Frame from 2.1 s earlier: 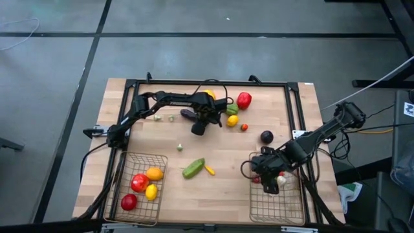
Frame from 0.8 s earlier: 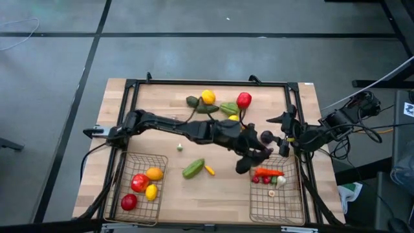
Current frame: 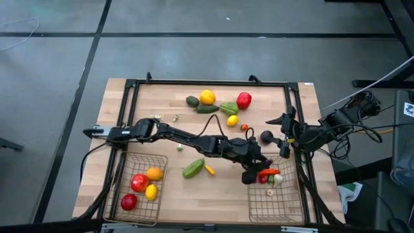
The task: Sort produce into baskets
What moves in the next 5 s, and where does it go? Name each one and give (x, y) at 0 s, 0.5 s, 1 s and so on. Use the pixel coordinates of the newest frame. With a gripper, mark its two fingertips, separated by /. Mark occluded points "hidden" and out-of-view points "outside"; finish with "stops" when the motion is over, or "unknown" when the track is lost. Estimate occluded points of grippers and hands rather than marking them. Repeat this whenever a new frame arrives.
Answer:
long purple eggplant: (260, 170) (260, 181) stops
robot's left gripper: (269, 162)/(269, 168) (270, 159)/(270, 169) (271, 155)/(271, 165) (260, 146)/(259, 156) (247, 130)/(246, 141) (241, 129)/(240, 139) (239, 132)/(239, 142) (239, 133)/(239, 142) (239, 133)/(239, 142) (239, 132)/(239, 142) (239, 129)/(239, 138)
robot's right gripper: (263, 137)/(266, 123) (263, 139)/(266, 125) (263, 147)/(265, 126) (263, 148)/(263, 129) (254, 132)/(261, 118) (262, 121)/(273, 111) (262, 133)/(272, 124) (262, 137)/(272, 129) (264, 140)/(273, 132) (265, 140)/(273, 133) (262, 138)/(270, 132)

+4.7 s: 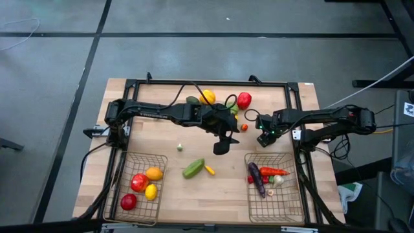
round purple onion: (267, 137) (265, 135) (259, 133) (258, 152) (263, 170) (271, 195) (272, 207) stops
robot's left gripper: (239, 132)/(239, 142) (239, 123)/(239, 133) (228, 105)/(229, 114) (222, 97)/(223, 106) (217, 101)/(218, 110) (217, 105)/(218, 114) (224, 112)/(225, 120) (229, 110)/(234, 116) (230, 115)/(235, 121) (229, 115)/(234, 121) (230, 115)/(238, 124)
robot's right gripper: (265, 140)/(273, 133) (258, 137)/(266, 130) (249, 132)/(256, 125) (254, 158)/(257, 147) (265, 178)/(264, 163) (266, 180)/(264, 164) (264, 178)/(263, 162) stops

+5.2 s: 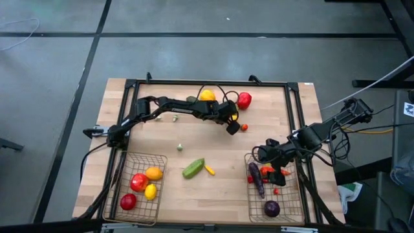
yellow lemon: (232, 120) (234, 120) (234, 120) (232, 119) (205, 129) hidden hidden hidden hidden hidden hidden
robot's left gripper: (228, 117)/(237, 125) (229, 116)/(238, 125) (231, 117)/(238, 125) (229, 120)/(234, 126) (206, 127)/(209, 136) (160, 149)/(164, 159) (142, 163)/(145, 174) (138, 163)/(142, 173) (135, 164)/(140, 178) (141, 163)/(143, 178) (177, 150)/(178, 164)
robot's right gripper: (262, 179)/(261, 163) (262, 179)/(260, 163) (261, 179)/(260, 163) (261, 179)/(260, 163) (260, 180)/(258, 164) (259, 180)/(257, 164) (259, 179)/(257, 164) (256, 176)/(256, 160) (255, 175)/(255, 158) (240, 150)/(245, 137) (237, 125)/(245, 116)

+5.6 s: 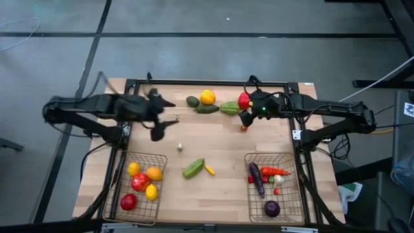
robot's left gripper: (177, 107)/(179, 122) (157, 106)/(158, 120) (148, 107)/(148, 120) (156, 111)/(156, 124) (161, 116)/(162, 129) (162, 117)/(163, 130) stops
robot's right gripper: (238, 113)/(249, 105) (238, 113)/(249, 105) (238, 113)/(249, 105) (239, 109)/(251, 102) (239, 109)/(251, 101) (239, 109)/(251, 101) (236, 101)/(249, 97) (235, 97)/(250, 94) (237, 96)/(251, 98) (239, 98)/(253, 101) (241, 96)/(254, 100)

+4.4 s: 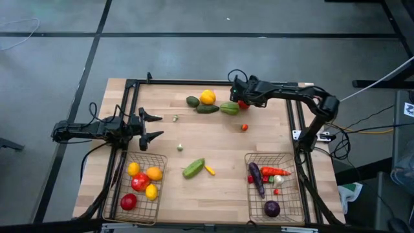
red bell pepper: (245, 100) (245, 100) (245, 100) (246, 101) (250, 100) (252, 108) (250, 131) (256, 152) (259, 164) (262, 174) (261, 177)
robot's right gripper: (238, 98)/(252, 101) (241, 96)/(255, 99) (238, 100)/(252, 103) (240, 100)/(251, 102) (245, 98)/(257, 100) (245, 108)/(259, 108) (243, 135)/(256, 134) (248, 157)/(259, 152) (256, 180)/(266, 170) (257, 183)/(267, 173) (255, 184)/(266, 172)

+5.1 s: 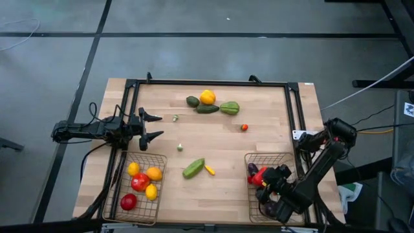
red bell pepper: (261, 177) (268, 188) stops
yellow bell pepper: (208, 97) (208, 97) (208, 97) (208, 97) (208, 97) (208, 97) (208, 99) (209, 100) (211, 101) (215, 104) (224, 117)
robot's right gripper: (254, 184)/(266, 172) (245, 158)/(259, 145) (215, 120)/(226, 105) (201, 102)/(209, 91) (199, 97)/(206, 87) (202, 99)/(209, 89) (203, 102)/(211, 91) (204, 104)/(212, 95) (206, 105)/(212, 97) (209, 104)/(215, 95) (217, 119)/(226, 108)

